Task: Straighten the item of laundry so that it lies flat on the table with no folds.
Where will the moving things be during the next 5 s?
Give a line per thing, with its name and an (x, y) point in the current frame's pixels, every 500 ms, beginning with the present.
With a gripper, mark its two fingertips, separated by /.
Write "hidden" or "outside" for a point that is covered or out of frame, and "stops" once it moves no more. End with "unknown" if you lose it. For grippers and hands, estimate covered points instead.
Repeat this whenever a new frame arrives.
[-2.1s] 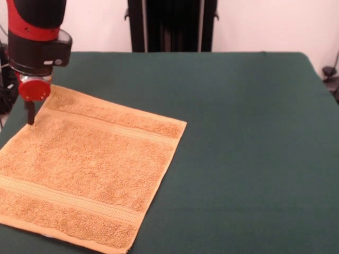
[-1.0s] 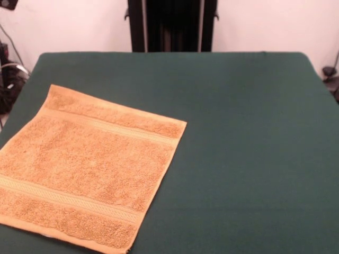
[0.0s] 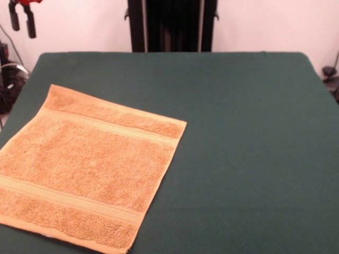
gripper: (31, 40)/(19, 35) (51, 44)/(36, 39) (78, 61)/(63, 58) (102, 83)/(88, 82) (101, 84)/(87, 83) (101, 83)/(87, 83) (77, 75)/(61, 73) (46, 51)/(30, 47) (50, 56)/(33, 52) (70, 78)/(54, 75) (75, 100)/(59, 98)

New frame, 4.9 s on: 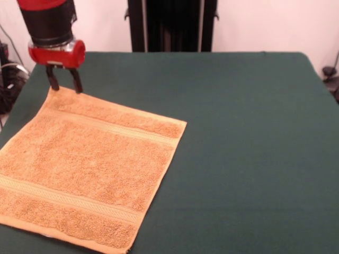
gripper: (77, 96)/(60, 94) (62, 116)/(46, 113) (57, 122)/(41, 119) (57, 120)/(41, 118) (63, 102)/(47, 100) (87, 83)/(73, 81) (100, 95)/(86, 93) (99, 94)/(85, 93) (80, 86)/(65, 83) (44, 65)/(29, 61) (45, 65)/(29, 61)

